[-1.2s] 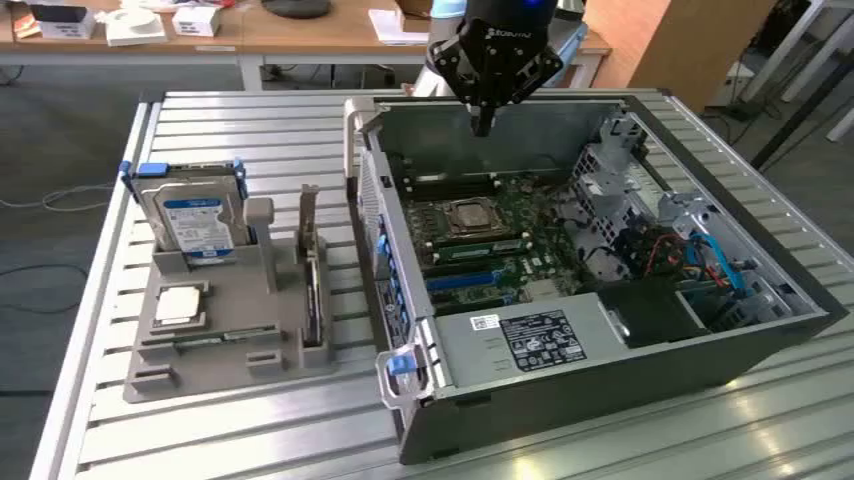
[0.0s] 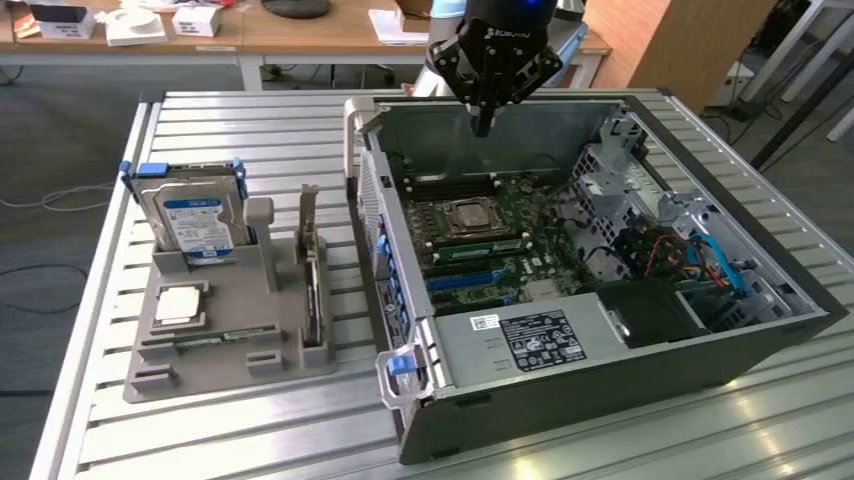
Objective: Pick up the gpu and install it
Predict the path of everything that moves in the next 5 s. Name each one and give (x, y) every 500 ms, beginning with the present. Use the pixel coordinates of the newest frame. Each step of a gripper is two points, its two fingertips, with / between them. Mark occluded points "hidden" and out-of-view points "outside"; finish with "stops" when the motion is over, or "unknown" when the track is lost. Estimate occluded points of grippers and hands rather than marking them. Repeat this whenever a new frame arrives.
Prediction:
gripper: (478, 130)/(477, 130) (473, 130)/(473, 130) (465, 131)/(464, 131) (456, 131)/(456, 131) (444, 132)/(444, 132) (430, 133)/(429, 133) (418, 134)/(417, 134) (402, 135)/(401, 135) (386, 137)/(385, 137) (369, 138)/(369, 138) (355, 139)/(355, 139)

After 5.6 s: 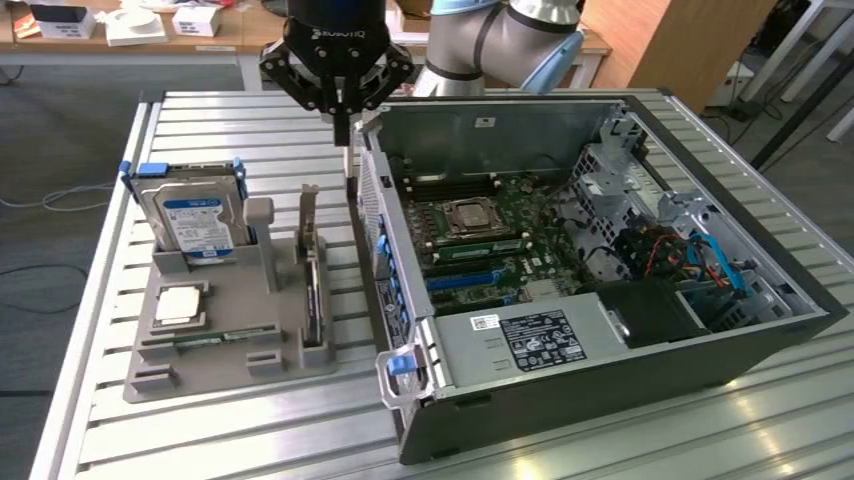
gripper: (342, 140)/(341, 140) (332, 141)/(332, 141) (324, 142)/(324, 142) (323, 142)/(323, 142) (324, 145)/(323, 145) (325, 154)/(325, 154) (327, 166)/(327, 166) (329, 177)/(328, 177) (330, 184)/(329, 184) (327, 185)/(326, 185) (322, 186)/(322, 186)

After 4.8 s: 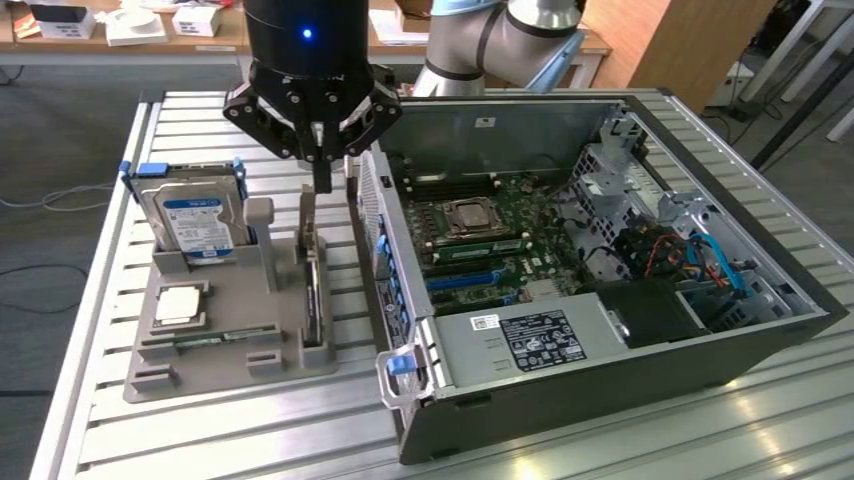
gripper: (323, 186)/(322, 186) (322, 186)/(322, 186) (322, 186)/(322, 186) (322, 186)/(322, 186) (323, 186)/(321, 187) (336, 186)/(308, 187) (346, 184)/(297, 186) (344, 184)/(293, 186) (334, 186)/(283, 188) (333, 191)/(283, 193) (334, 198)/(284, 200)

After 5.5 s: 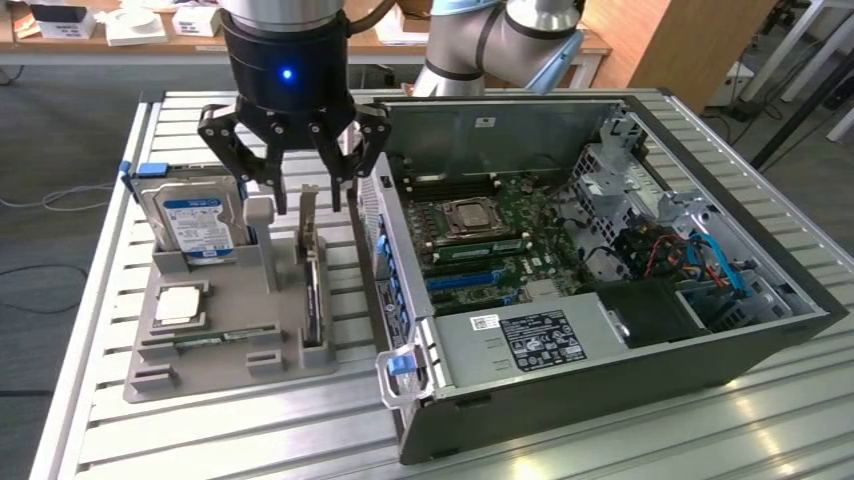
gripper: (333, 205)/(285, 207) (334, 212)/(286, 214) (334, 219)/(287, 221) (333, 225)/(287, 228) (332, 232)/(287, 235) (331, 239)/(286, 241) (331, 245)/(286, 248) (330, 251)/(286, 254) (330, 256)/(287, 259) (330, 262)/(287, 265) (330, 267)/(288, 270)

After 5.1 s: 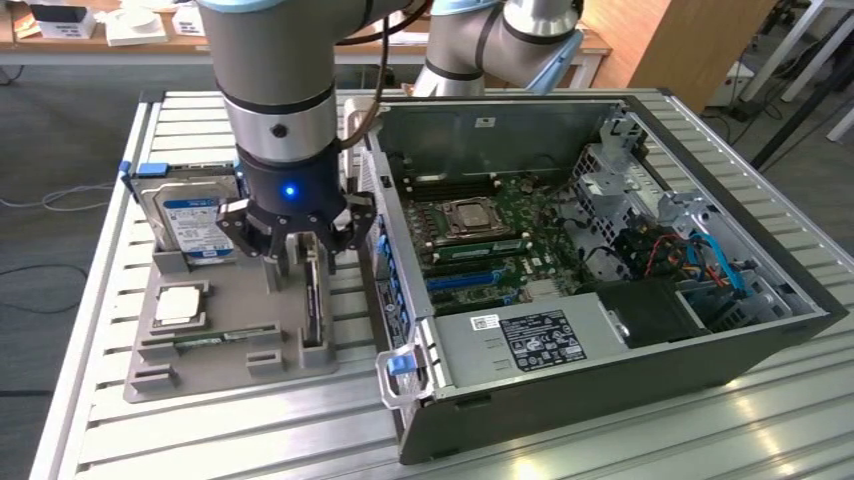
gripper: (330, 268)/(288, 271) (330, 274)/(288, 277) (330, 278)/(289, 282) stops

